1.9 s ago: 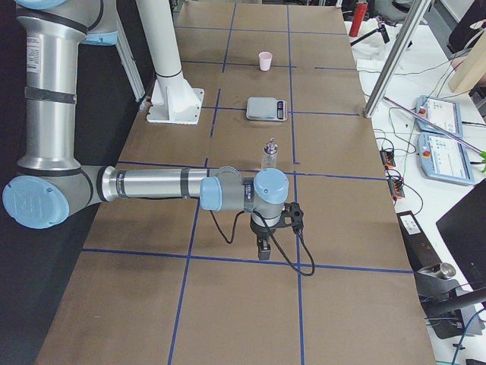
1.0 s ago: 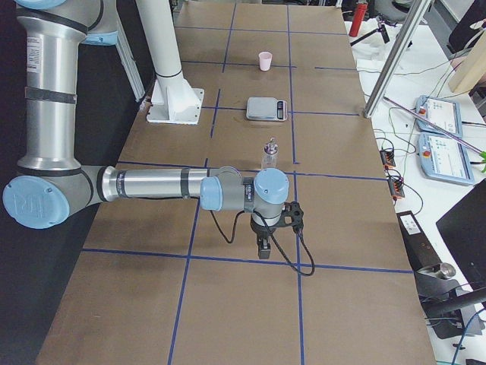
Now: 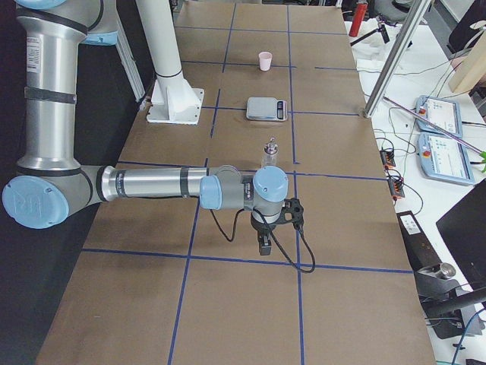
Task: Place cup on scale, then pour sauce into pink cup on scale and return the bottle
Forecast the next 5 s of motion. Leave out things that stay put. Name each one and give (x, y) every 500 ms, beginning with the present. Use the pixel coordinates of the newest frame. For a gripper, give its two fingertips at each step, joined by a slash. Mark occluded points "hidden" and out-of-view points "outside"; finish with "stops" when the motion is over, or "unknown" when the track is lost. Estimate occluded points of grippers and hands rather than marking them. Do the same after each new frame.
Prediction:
pink cup: (265, 61) (265, 61) (265, 61) (265, 61) (265, 61) (265, 61) (265, 61) (267, 60) (278, 59) (274, 74) (270, 89)
robot's left gripper: outside (276, 5)/(273, 10) (270, 29)/(268, 34) (268, 40)/(266, 46) (268, 46)/(265, 53) (267, 51)/(265, 57) (266, 54)/(263, 60) (266, 59)/(265, 60) (276, 57)/(276, 57) (273, 80)/(273, 81) (266, 94)/(266, 95)
robot's right gripper: (259, 224)/(262, 249) (258, 220)/(262, 245) (258, 219)/(262, 244) (258, 215)/(262, 241) (258, 215)/(262, 241) (258, 216)/(262, 241) (257, 216)/(261, 242) (257, 216)/(261, 242) (258, 214)/(262, 240) (252, 210)/(259, 235) (248, 209)/(256, 233)

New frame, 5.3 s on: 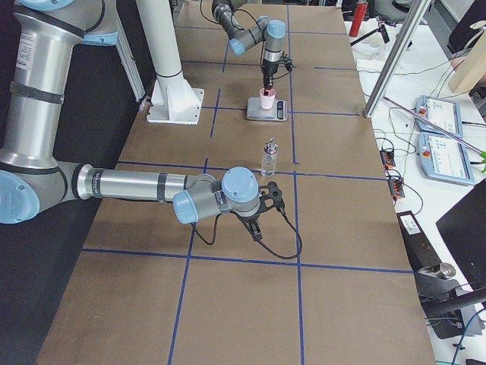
robot's left gripper: (264, 96)/(264, 96) (263, 95)/(263, 98) (262, 93)/(263, 97) (270, 78)/(271, 81) (275, 59)/(275, 62) (277, 53)/(278, 57) (282, 46)/(281, 50) (285, 35)/(283, 40) stops
robot's right gripper: (248, 209)/(256, 233) (248, 208)/(256, 232) (249, 207)/(256, 231) (255, 194)/(261, 218) (259, 167)/(262, 189) (253, 152)/(255, 171) (251, 151)/(253, 169) (253, 151)/(255, 167) (254, 152)/(255, 168) (259, 152)/(260, 168) (263, 151)/(263, 167)

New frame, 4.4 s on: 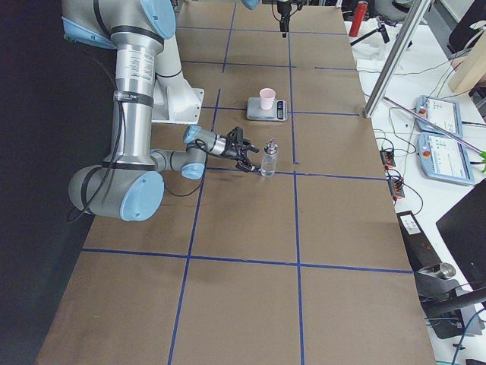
clear glass sauce bottle with metal spout: (269, 159) (269, 159) (269, 159) (269, 159) (269, 159) (269, 159) (270, 158) (272, 155) (274, 136) (276, 115) (277, 103)
robot's left gripper: (285, 33)/(283, 39) (285, 33)/(283, 38) (286, 30)/(282, 38) (286, 29)/(282, 37) (286, 29)/(282, 37) (286, 29)/(282, 37) (286, 28)/(282, 36) (284, 27)/(281, 35) (287, 23)/(282, 31) (292, 9)/(286, 18) (293, 8)/(287, 17)
robot's right gripper: (258, 152)/(258, 168) (262, 151)/(263, 167) (263, 152)/(264, 168) (265, 153)/(265, 169) (269, 154)/(269, 169) (271, 155)/(271, 170) (272, 156)/(272, 171) (275, 157)/(275, 168) (282, 139)/(283, 148) (281, 119)/(283, 123) (279, 109)/(282, 108)

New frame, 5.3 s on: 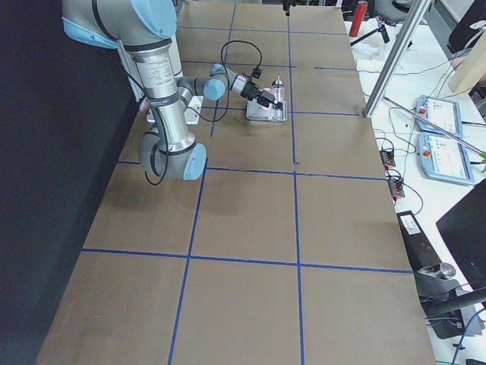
clear glass sauce bottle with metal spout: (277, 98) (275, 99) (273, 100) (272, 101) (273, 103) (274, 104) (274, 102) (275, 100) (271, 98) (268, 101) (265, 107)
robot's right gripper: (278, 110)/(281, 106) (275, 110)/(278, 104) (274, 109)/(278, 101) (274, 110)/(278, 100) (276, 109)/(280, 98) (277, 110)/(281, 98) (277, 110)/(281, 98) (277, 108)/(282, 95) (275, 107)/(277, 101) (272, 106)/(272, 108) (270, 107)/(268, 115)

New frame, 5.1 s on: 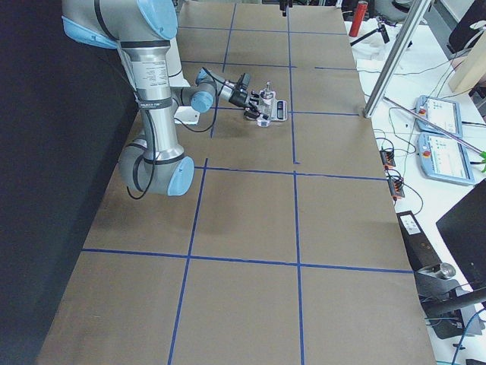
clear glass sauce bottle with metal spout: (265, 107) (263, 124) (262, 136) (263, 139) (264, 143) (264, 145) (264, 147) (263, 150) stops
robot's right gripper: (270, 109)/(268, 117) (268, 127)/(265, 137) (268, 137)/(265, 148) (269, 141)/(267, 151) (270, 143)/(267, 154) (270, 146)/(267, 156) (269, 149)/(266, 159) (269, 151)/(266, 161) (268, 153)/(265, 164) (267, 151)/(263, 165) (264, 149)/(259, 164)

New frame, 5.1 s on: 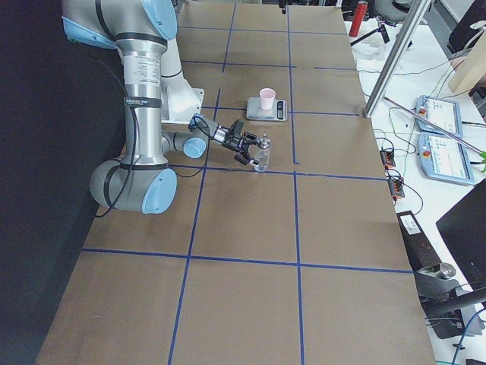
robot's left gripper: (289, 7)/(283, 15) (289, 6)/(283, 15) (287, 7)/(282, 15) (287, 7)/(281, 15) (286, 7)/(280, 15) (286, 2)/(279, 9) outside outside outside stops
robot's right gripper: (263, 148)/(259, 163) (255, 147)/(251, 163) (243, 158)/(239, 173) (237, 168)/(234, 186) (243, 174)/(241, 192) (259, 179)/(259, 198) (277, 191)/(277, 213) (272, 199)/(274, 222) (264, 202)/(266, 226) (262, 204)/(264, 228) (261, 205)/(263, 229)

